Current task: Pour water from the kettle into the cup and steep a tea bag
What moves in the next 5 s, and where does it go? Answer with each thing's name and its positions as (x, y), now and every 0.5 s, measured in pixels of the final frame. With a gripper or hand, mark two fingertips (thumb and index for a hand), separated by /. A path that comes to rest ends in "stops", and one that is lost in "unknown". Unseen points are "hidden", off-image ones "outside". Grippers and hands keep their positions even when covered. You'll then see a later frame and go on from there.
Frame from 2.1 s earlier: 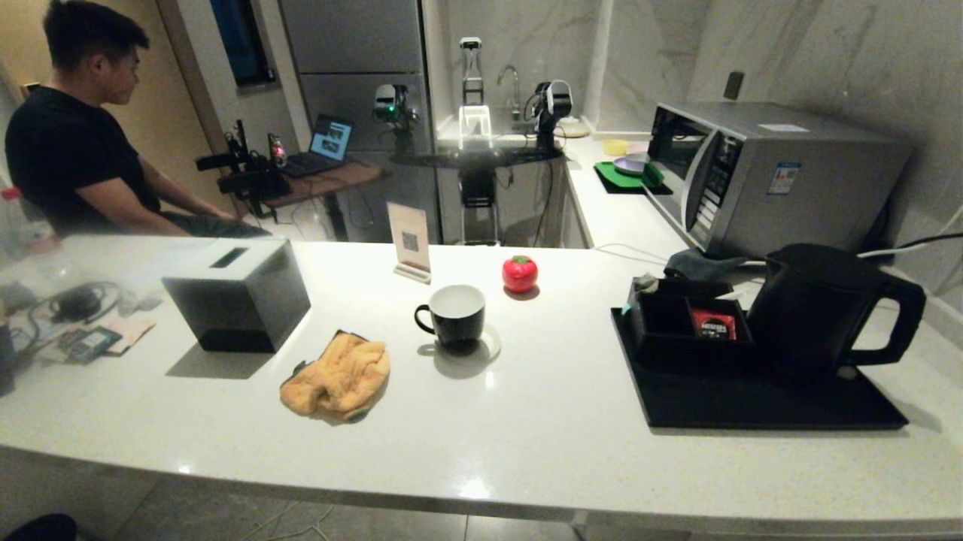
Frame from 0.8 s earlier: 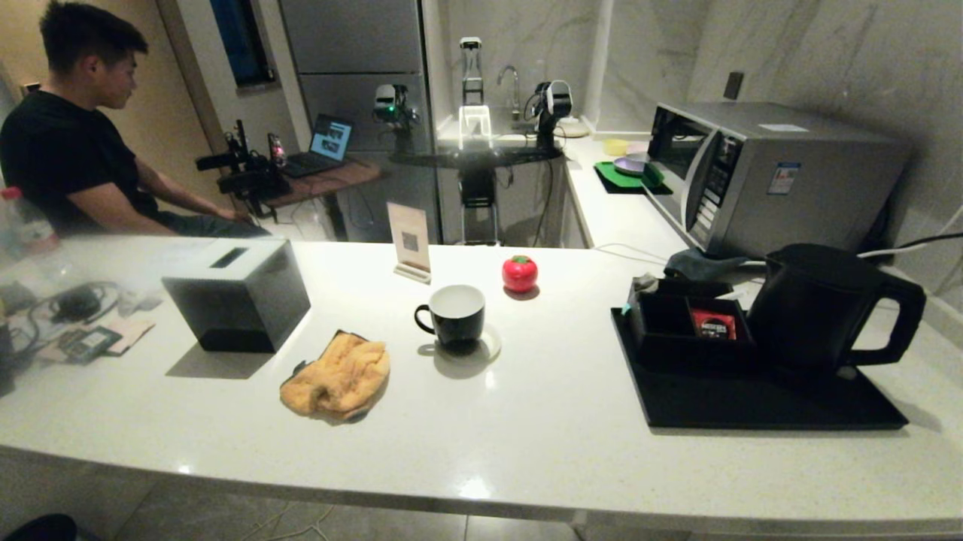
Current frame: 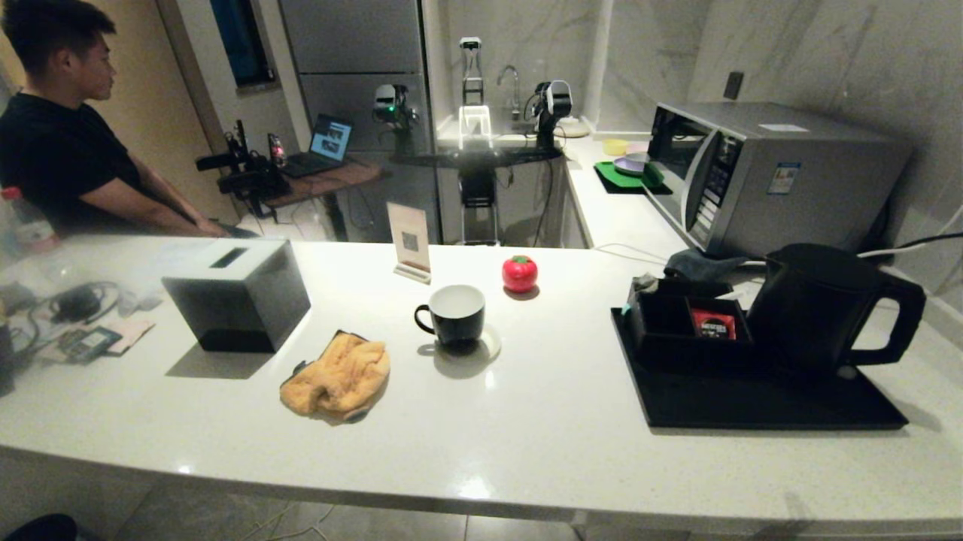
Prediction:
hand (right hand of the man in black) on the left: (220, 227)/(229, 234) (212, 227)/(221, 235) (206, 227)/(213, 236) (202, 228)/(210, 237) (197, 227)/(205, 237) (188, 219)/(196, 230) outside outside (181, 222)/(187, 231) outside outside
hand (left hand of the man in black) on the right: (220, 224)/(230, 231) (213, 222)/(222, 231) (207, 221)/(214, 230) (202, 219)/(209, 230) (201, 219)/(208, 230) (192, 214)/(195, 225) (124, 163)/(112, 167) (153, 186)/(145, 193) (187, 216)/(190, 229) (199, 226)/(209, 234) (203, 227)/(214, 234)
robot's right gripper: outside outside outside (929, 370)/(959, 377) (917, 377)/outside (887, 360)/outside (864, 342)/(950, 363) (863, 332)/(950, 353) (860, 318)/(945, 338) (858, 309)/(941, 329) (860, 302)/(944, 321)

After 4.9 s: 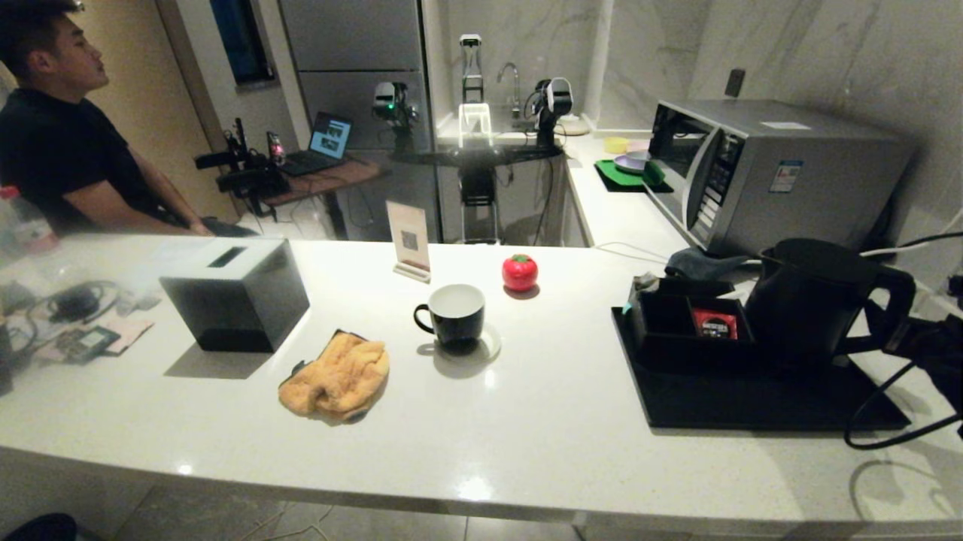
hand (right hand of the man in black) on the left: outside outside outside (207, 200)/(214, 203) (147, 118)/(141, 111) (111, 44)/(100, 35) (110, 48)/(104, 39) (121, 58)/(118, 46) (122, 66)/(117, 57) (72, 36)/(80, 24) outside
hand (left hand of the man in black) on the right: (203, 227)/(214, 234) (210, 226)/(221, 234) (224, 225)/(236, 233) (223, 225)/(235, 233) (217, 225)/(227, 233) stops
robot's right gripper: (860, 303)/(944, 322) (859, 295)/(942, 312) (856, 288)/(939, 303) (863, 288)/(948, 300) (865, 286)/(949, 297) (859, 291)/(942, 302) (859, 282)/(941, 293) (856, 280)/(937, 291) (855, 282)/(934, 297) stops

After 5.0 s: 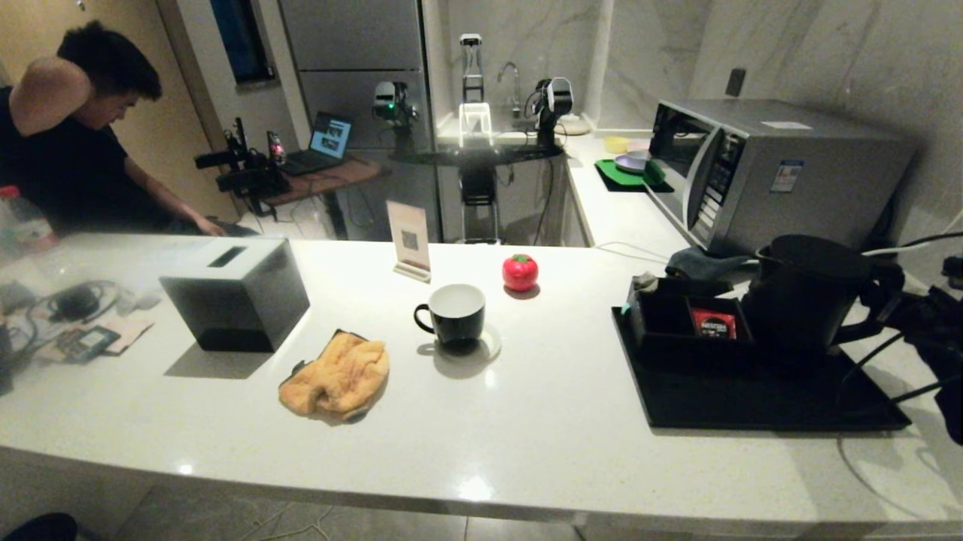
black electric kettle: (813, 295) (814, 295) (821, 296) (821, 295) (822, 293) (830, 293) (843, 292) (865, 298) (879, 298) (874, 295) (848, 296)
hand (right hand of the man in black) on the left: outside (63, 69)/(69, 65) (86, 95)/(81, 78) (106, 211)/(123, 215) (79, 224)/(97, 225) (71, 210)/(92, 197) (94, 219)/(106, 217) (96, 218)/(108, 221) (84, 219)/(96, 221) (86, 214)/(98, 217) (89, 212)/(102, 215)
robot's right gripper: (854, 275)/(929, 294) (864, 276)/(915, 287) (880, 277)/(901, 282) (879, 274)/(899, 279) (883, 272)/(904, 277) (897, 265)/(919, 270) (919, 261)/(942, 267) (954, 268)/outside outside outside (935, 245)/(960, 250)

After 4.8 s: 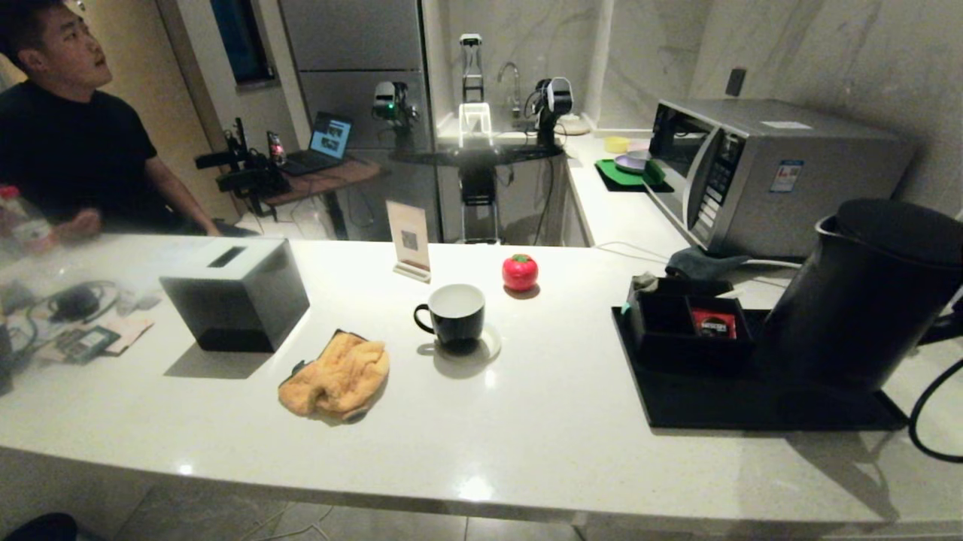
black electric kettle: (864, 295) (823, 299) (783, 303) (768, 307) (776, 304) stops
hand (right hand of the man in black) on the left: (87, 212)/(99, 215) (92, 213)/(106, 216) (97, 214)/(112, 217) (102, 216)/(117, 219) (97, 209)/(113, 213) (95, 206)/(111, 210) (105, 218)/(120, 222) (98, 214)/(112, 218) (129, 197)/(141, 206) (153, 178)/(164, 190) (172, 148)/(179, 152)
hand (left hand of the man in black) on the right: (212, 228)/(218, 237) (212, 228)/(218, 237) (212, 228)/(218, 237) (213, 228)/(221, 237) (214, 228)/(221, 237) (214, 228)/(221, 237) (214, 228)/(221, 237) (215, 228)/(223, 237) (187, 209)/(194, 221) (166, 192)/(172, 207) (197, 177)/(203, 188)
robot's right gripper: (960, 249)/outside (899, 244)/(923, 248) (858, 251)/(882, 254) (842, 258)/(866, 261) (864, 254)/(890, 259) (869, 250)/(894, 255) (863, 253)/(888, 257) (861, 255)/(885, 260) (860, 257)/(885, 262) (867, 257)/(892, 263) (872, 256)/(898, 262)

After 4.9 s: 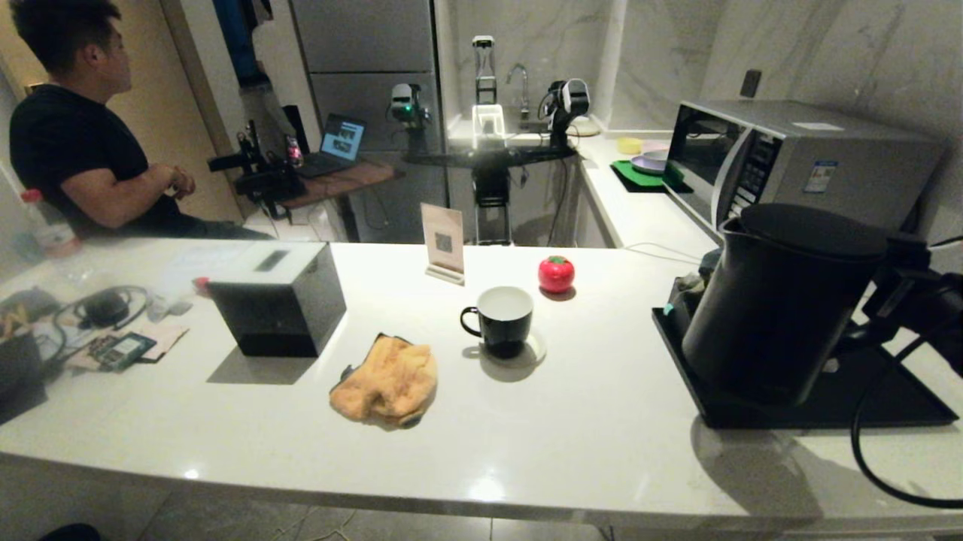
black electric kettle: (782, 304) (787, 306) (787, 302) (788, 297) (787, 290) (773, 281) (744, 278) (714, 280) (693, 286) (689, 290) (685, 288)
hand (right hand of the man in black) on the left: (176, 168)/(187, 177) (161, 91)/(157, 84) (217, 106)/(218, 103) (279, 128)/(286, 130) (325, 144)/(336, 150) (326, 144)/(336, 150) (327, 144)/(338, 150) (329, 144)/(340, 150) (331, 142)/(342, 147) (333, 122)/(344, 126) (340, 91)/(351, 93)
hand (left hand of the man in black) on the right: (187, 177)/(191, 189) (225, 175)/(236, 184) outside outside outside outside outside outside outside outside outside
robot's right gripper: (870, 255)/(895, 260) (874, 258)/(900, 263) (877, 260)/(903, 265) (878, 253)/(904, 258) (873, 240)/(899, 245) (856, 231)/(882, 235) (815, 233)/(839, 236) (777, 235)/(799, 237) (752, 229)/(773, 229) (745, 233)/(766, 231) (737, 227)/(758, 222)

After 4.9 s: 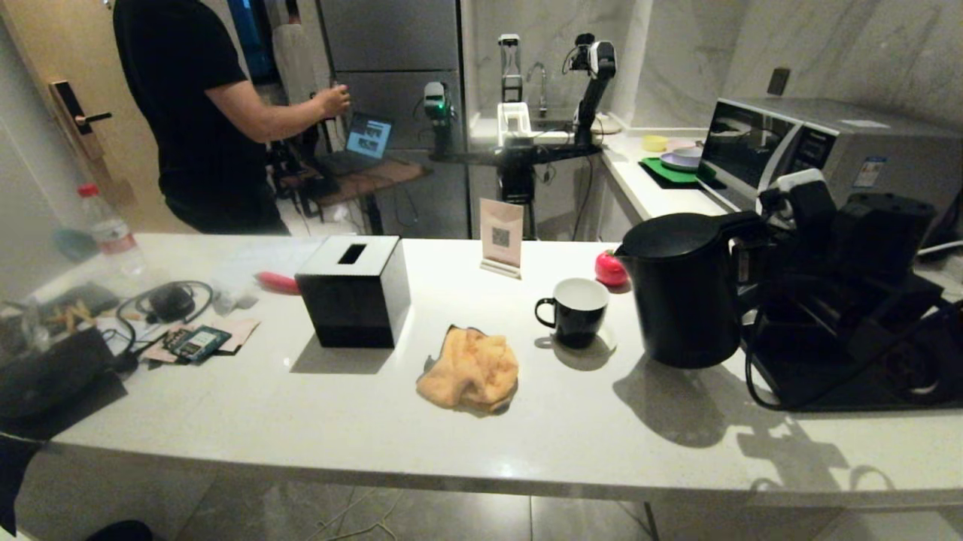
black electric kettle: (686, 289) (681, 285) (676, 281) (673, 278) (671, 277) (669, 276) (667, 277) (666, 278) (667, 280) (668, 275) (668, 267)
hand (right hand of the man in black) on the left: (337, 89)/(348, 92) (349, 96)/(359, 95) (361, 104)/(371, 99) (371, 112)/(382, 104) (375, 122)/(387, 118) (378, 130)/(391, 129) stops
robot's right gripper: (739, 228)/(760, 224) (729, 220)/(750, 215) (720, 215)/(740, 208) (713, 211)/(732, 203) (707, 213)/(726, 203) (693, 207)/(710, 197) (688, 207)/(705, 196) (685, 208)/(701, 196) (684, 210)/(699, 198) (684, 210)/(698, 198) (681, 196)/(695, 183)

